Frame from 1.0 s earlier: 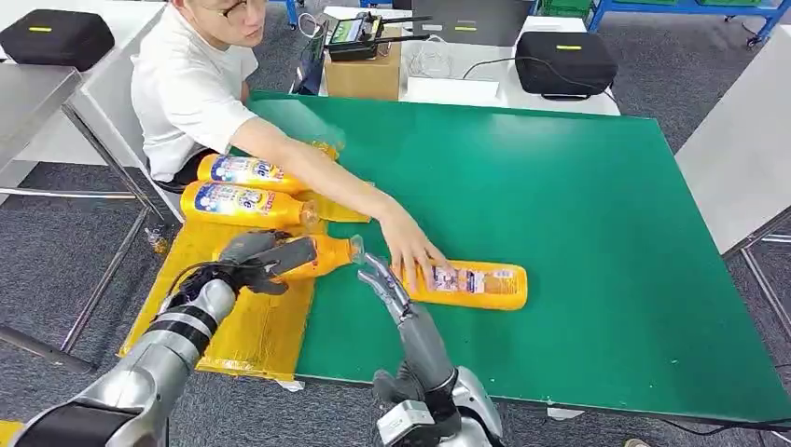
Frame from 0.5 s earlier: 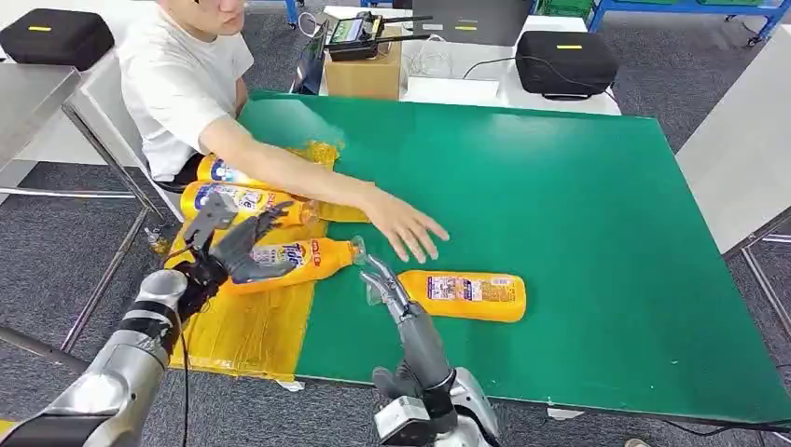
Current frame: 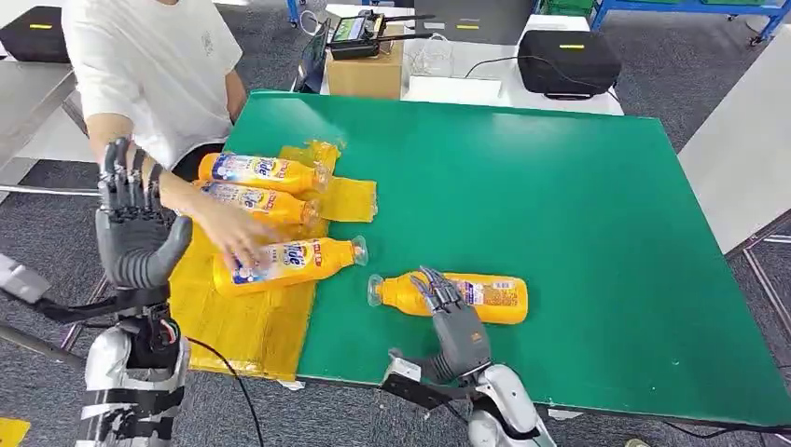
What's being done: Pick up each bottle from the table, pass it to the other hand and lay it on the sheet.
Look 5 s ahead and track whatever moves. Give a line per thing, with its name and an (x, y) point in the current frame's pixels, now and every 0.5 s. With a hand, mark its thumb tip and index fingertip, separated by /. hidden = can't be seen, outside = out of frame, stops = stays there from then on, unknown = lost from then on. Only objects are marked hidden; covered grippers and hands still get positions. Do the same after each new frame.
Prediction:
orange detergent bottle: (285, 263) (232, 242) (231, 235) stops
orange detergent bottle: (452, 296) (455, 293) (454, 288) (451, 282) (444, 291) (437, 300) (428, 296) (392, 297) (363, 297) (345, 291) (324, 286)
left robot hand: (187, 219)/(158, 165) (153, 251)/(109, 195) (175, 241)/(125, 187) (189, 242)/(141, 190) (216, 250)/(168, 202) (242, 257)/(196, 213) (300, 294)/(259, 244) (359, 332)/(316, 274) (377, 343)/(335, 283) (371, 340)/(334, 280) (353, 327)/(319, 268)
right robot hand: (394, 353)/(413, 279) (446, 348)/(452, 279) (455, 318)/(464, 255) (455, 304)/(460, 249) (452, 318)/(456, 265) (449, 333)/(452, 281) (435, 333)/(444, 277) (398, 337)/(408, 273) (373, 338)/(379, 273) (357, 337)/(363, 268) (341, 342)/(345, 265)
human hand: (284, 235)/(268, 259) (213, 217)/(199, 247) (198, 201)/(193, 226) outside outside outside outside outside outside outside outside

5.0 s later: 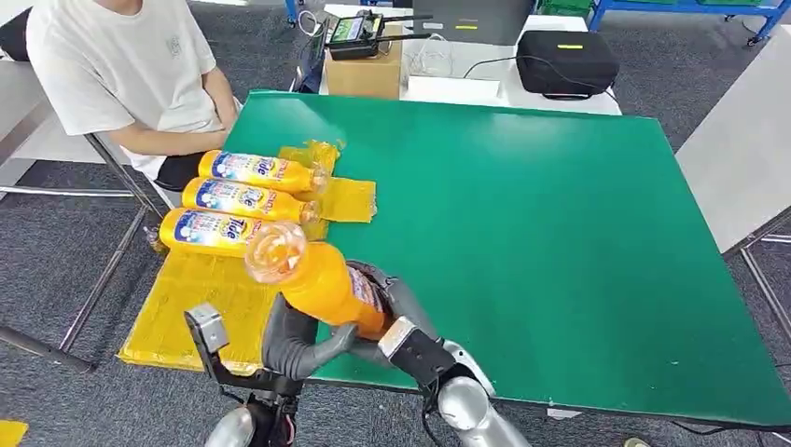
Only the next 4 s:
orange detergent bottle: (324, 286) (288, 288) (282, 277) (282, 274) (282, 276) (282, 277) (282, 283) (282, 290) (282, 297)
left robot hand: (353, 327)/(319, 268) (324, 318)/(294, 254) (317, 297)/(277, 248) (312, 291)/(278, 246) (303, 296)/(287, 247) (294, 301)/(295, 249) (262, 304)/(258, 244) (224, 305)/(209, 238) (187, 306)/(160, 231)
right robot hand: (341, 342)/(345, 265) (308, 360)/(310, 270) (310, 363)/(313, 269) (330, 363)/(326, 274) (354, 365)/(338, 281) (377, 366)/(350, 288) (404, 358)/(386, 292) (432, 347)/(428, 296) (460, 336)/(470, 300)

